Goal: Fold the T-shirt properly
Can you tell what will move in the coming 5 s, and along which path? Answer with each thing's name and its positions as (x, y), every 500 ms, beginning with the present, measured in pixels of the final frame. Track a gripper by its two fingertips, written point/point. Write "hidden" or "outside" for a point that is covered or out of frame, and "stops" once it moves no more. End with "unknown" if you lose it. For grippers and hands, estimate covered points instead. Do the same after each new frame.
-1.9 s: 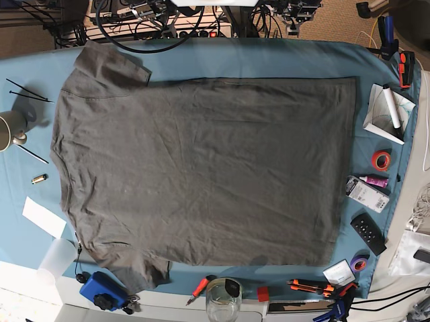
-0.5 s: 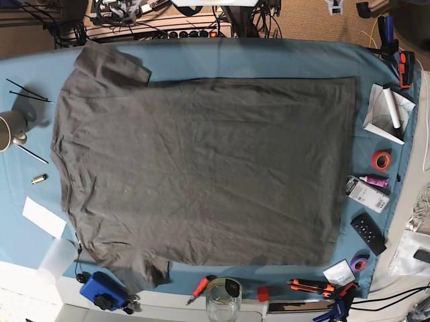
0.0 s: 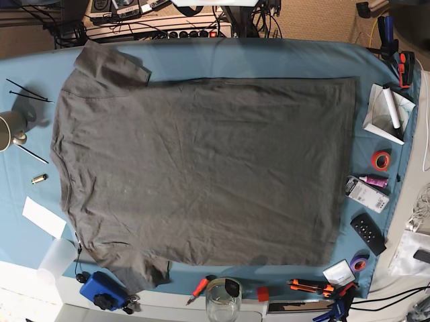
robot's left gripper: outside outside (338, 6)/(337, 5) (338, 6)/(337, 6) (338, 7)/(337, 7) (338, 12)/(338, 12) (338, 12)/(338, 12) (338, 18)/(338, 18) (348, 61)/(329, 60) (368, 80)/(349, 82) (361, 90)/(344, 96)
robot's right gripper: outside (102, 9)/(102, 9) (104, 37)/(96, 39) (90, 48)/(72, 50) (72, 51)/(56, 51) (88, 41)/(77, 40) (91, 52)/(80, 51) (95, 51)/(84, 50) (110, 52)/(99, 52) stops

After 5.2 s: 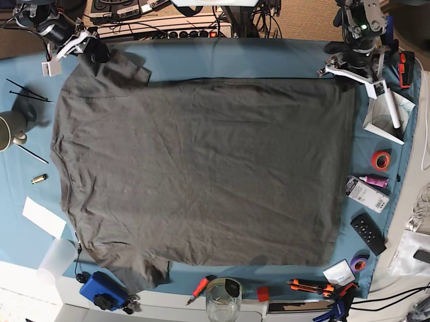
grey T-shirt: (195, 172) (195, 172) (194, 171) (195, 168) (196, 154) (197, 143) (197, 138) (197, 133) (196, 140) (195, 151) (192, 160)
robot's left gripper: (360, 86)/(344, 93) (344, 90)/(342, 91) (333, 93)/(331, 93) (351, 85)/(350, 86) (355, 72)/(353, 73) (368, 69)/(366, 69) (366, 56)/(364, 56) (373, 58)/(371, 59) (376, 76)/(374, 77) (383, 96)/(382, 96) (371, 116)/(369, 116)
robot's right gripper: (110, 52)/(99, 52) (109, 52)/(99, 52) (102, 54)/(102, 54) (89, 54)/(89, 54) (86, 34)/(86, 34) (72, 32)/(71, 32) (69, 22)/(69, 22) (59, 29)/(59, 29) (44, 56)/(44, 56) (47, 82)/(47, 82) (35, 103)/(34, 103)

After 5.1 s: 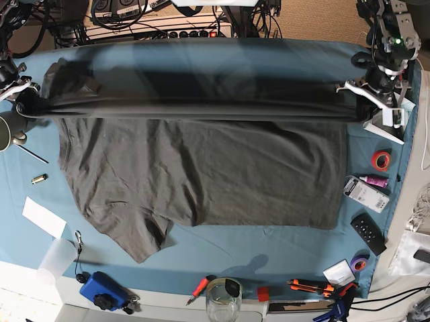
robot's left gripper: (368, 121)/(366, 121) (386, 134)/(384, 134) (384, 135)/(382, 135) (379, 143)/(377, 143) (371, 137)/(369, 137) (371, 148)/(369, 148) (362, 149)/(361, 149) (342, 147)/(341, 147) (342, 158)/(340, 158) stops
robot's right gripper: (33, 105)/(32, 105) (42, 108)/(41, 108) (41, 110)/(40, 110) (39, 114)/(39, 114) (47, 119)/(46, 119) (44, 125)/(43, 125) (44, 128)/(44, 128) (43, 127)/(43, 127) (43, 128)/(42, 128) (41, 135)/(40, 135) (48, 138)/(47, 138)

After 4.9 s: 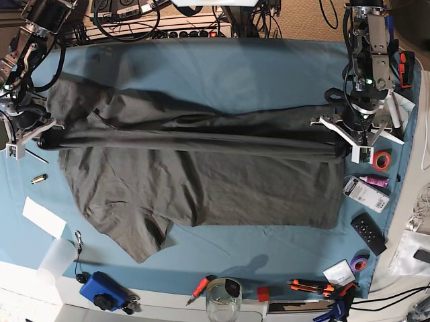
robot's left gripper: (342, 159)/(340, 158) (346, 158)/(338, 158) (345, 149)/(332, 148) (336, 140)/(319, 137) (326, 126)/(310, 125) (321, 129)/(314, 130) (318, 129)/(317, 129) stops
robot's right gripper: (50, 137)/(49, 137) (46, 148)/(37, 147) (49, 160)/(40, 158) (55, 160)/(42, 157) (57, 159)/(44, 156) (46, 153)/(34, 149) (52, 122)/(41, 119) (80, 93)/(70, 88) (67, 82)/(58, 76) (76, 89)/(66, 82) (69, 85)/(68, 85)

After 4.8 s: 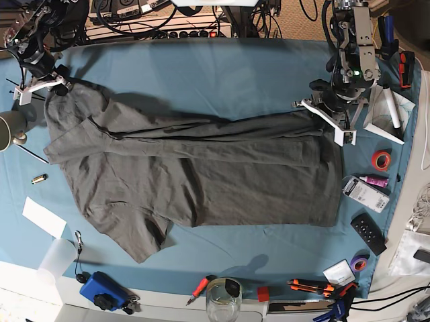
grey T-shirt: (185, 166) (186, 166) (188, 163) (196, 152) (199, 148) (202, 147) stops
robot's left gripper: (317, 128)/(316, 128) (320, 128)/(319, 128) (340, 122)/(339, 122) (352, 109)/(351, 109) (359, 93)/(358, 93) (369, 98)/(369, 98) (376, 97)/(364, 96) (394, 114)/(376, 113) (387, 128)/(368, 127) (382, 133)/(365, 134) (368, 137)/(355, 137)
robot's right gripper: (73, 88)/(67, 84) (50, 93)/(49, 93) (46, 94)/(46, 94) (40, 88)/(40, 87) (38, 71)/(38, 71) (38, 71)/(38, 71) (41, 78)/(41, 78) (44, 81)/(40, 79) (41, 95)/(37, 94) (31, 119)/(27, 117) (38, 174)/(33, 173)

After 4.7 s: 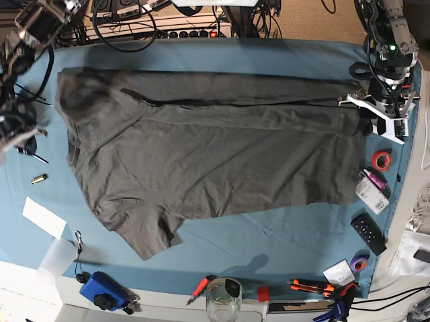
grey T-shirt: (203, 146) (203, 146) (203, 146) (203, 146) (203, 146) (203, 146) (203, 146) (203, 144) (205, 140) (207, 137) (207, 137)
robot's left gripper: (379, 136)/(366, 137) (367, 137)/(354, 137) stops
robot's right gripper: (36, 143)/(31, 142) (41, 194)/(36, 192) (67, 216)/(50, 213) (76, 236)/(60, 233) (108, 213)/(93, 210) (109, 199)/(105, 198) (104, 190)/(103, 190) (95, 175)/(94, 175) (102, 145)/(102, 145) (88, 136)/(86, 136) (85, 165)/(75, 167)

